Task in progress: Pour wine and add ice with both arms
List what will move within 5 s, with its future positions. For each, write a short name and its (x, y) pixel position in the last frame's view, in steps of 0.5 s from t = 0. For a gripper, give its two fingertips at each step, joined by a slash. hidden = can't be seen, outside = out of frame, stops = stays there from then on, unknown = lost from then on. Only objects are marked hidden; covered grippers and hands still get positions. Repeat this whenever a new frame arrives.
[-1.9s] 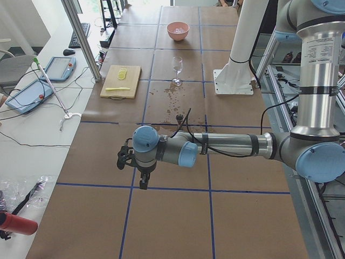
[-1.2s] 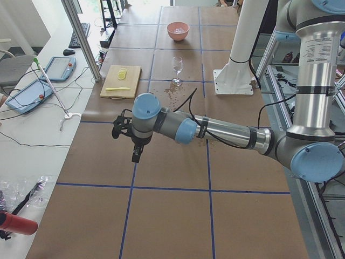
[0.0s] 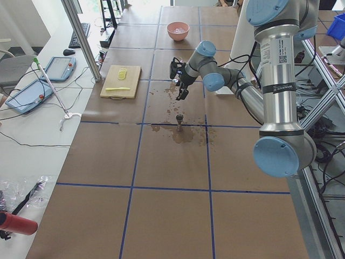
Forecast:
steel jigger: (180, 122) (180, 122) (180, 122) (180, 122) (180, 122) (180, 122) (179, 122) (178, 119) (175, 113) (172, 106) (166, 96)
robot's left gripper: (177, 100)/(177, 87) (187, 111)/(186, 97) (191, 121)/(188, 108) (183, 126)/(182, 114) (180, 129)/(179, 119) (179, 130)/(178, 123) (178, 128)/(178, 122) (177, 125)/(176, 123) (175, 119)/(175, 116) (170, 110)/(169, 108) (164, 100)/(164, 98)
robot's right gripper: outside outside outside outside outside (167, 0)/outside (167, 1)/outside (167, 1)/outside (168, 2)/outside (168, 7)/(170, 3) (168, 16)/(170, 12)

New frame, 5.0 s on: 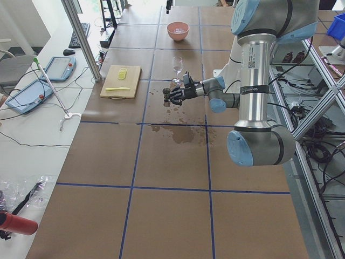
steel jigger: (167, 97) (165, 87) (164, 78) (165, 71) (168, 66) (171, 62) (173, 60) stops
robot's left gripper: (164, 101)/(164, 98) (160, 94)/(160, 91) (160, 83)/(161, 81) (161, 69)/(162, 67) (168, 62)/(169, 60) (170, 63)/(171, 62) stops
robot's right gripper: (168, 15)/(170, 12) (171, 21)/(173, 18) (174, 25)/(177, 21) (175, 27)/(179, 24) stops

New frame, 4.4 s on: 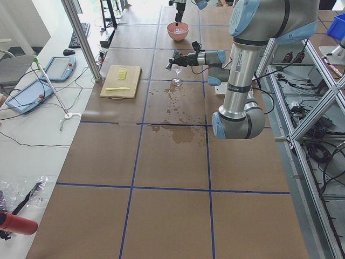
steel jigger: (172, 60) (173, 59) (173, 58) (174, 57) (174, 56) (175, 55) (174, 55) (174, 55) (173, 56) (171, 58) (168, 66)
robot's left gripper: (169, 62)/(170, 63) (169, 61)/(170, 63) (169, 60)/(170, 62) (172, 58)/(172, 60) (172, 56)/(173, 59) (173, 55)/(173, 58) (172, 54)/(173, 56) (172, 55)/(173, 57) (171, 57)/(172, 57) (168, 60)/(169, 60) (163, 70)/(165, 69)

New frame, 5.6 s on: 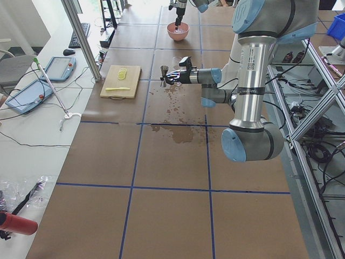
steel jigger: (164, 76) (164, 79) (163, 81) (163, 83) (164, 86) (166, 96) (168, 107) (170, 115) (171, 120) stops
clear ice cube: (177, 31) (177, 31) (177, 31) (178, 30) (178, 30) (176, 27) (175, 24) (174, 21) (172, 18) (170, 17) (167, 16)
robot's left gripper: (161, 79)/(162, 78) (161, 83)/(162, 81) (161, 84)/(162, 83) (161, 85)/(162, 84) (160, 88)/(162, 86) (160, 97)/(161, 95) (163, 111)/(164, 109) (168, 120)/(169, 117) (169, 124)/(170, 121) stops
robot's right gripper: (177, 31)/(180, 27) (177, 33)/(179, 29) (178, 34)/(180, 31) (178, 33)/(179, 32) (178, 31)/(179, 30) (177, 28)/(177, 27) (175, 26)/(176, 25) (174, 22)/(175, 22) (173, 20)/(173, 19) (170, 18)/(171, 18) (168, 17)/(168, 17)

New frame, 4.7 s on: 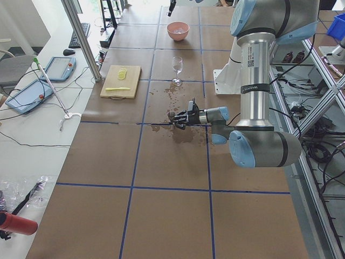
clear ice cube: (169, 16) (167, 16) (165, 17) (163, 17) (164, 21) (165, 26) (167, 32) (172, 40) (175, 48) (179, 55) hidden
robot's left gripper: (169, 123)/(170, 120) (169, 123)/(170, 119) (170, 126)/(172, 116) (172, 127)/(175, 116) (178, 128)/(182, 116) (186, 126)/(190, 115) (191, 126)/(195, 114) (191, 121)/(195, 110) (184, 119)/(189, 107) (182, 116)/(186, 104) (177, 116)/(182, 105)
robot's right gripper: (169, 18)/(170, 18) (167, 17)/(167, 17) (165, 17)/(165, 17) (163, 18)/(163, 18) (163, 20)/(163, 20) (164, 25)/(164, 25) (167, 32)/(167, 33) (172, 44)/(172, 44) (176, 53)/(176, 53) (179, 57)/(179, 57) (179, 57)/(179, 57)

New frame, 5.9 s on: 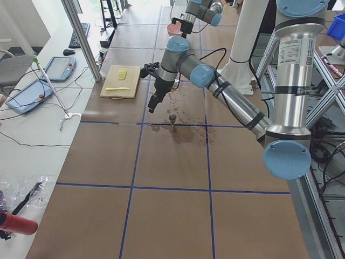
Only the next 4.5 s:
robot's left gripper: (151, 113)/(160, 103) (138, 128)/(147, 114) (134, 146)/(142, 130) (134, 162)/(141, 144) (141, 173)/(146, 155) (151, 181)/(154, 162) (156, 187)/(158, 168) (157, 190)/(158, 171) (154, 188)/(156, 169) (154, 187)/(155, 168)
robot's right gripper: (179, 52)/(179, 52) (165, 38)/(166, 37) (152, 28)/(152, 23) (149, 17)/(148, 12) (157, 10)/(157, 5) (165, 9)/(165, 5) (166, 5)/(167, 2) stops

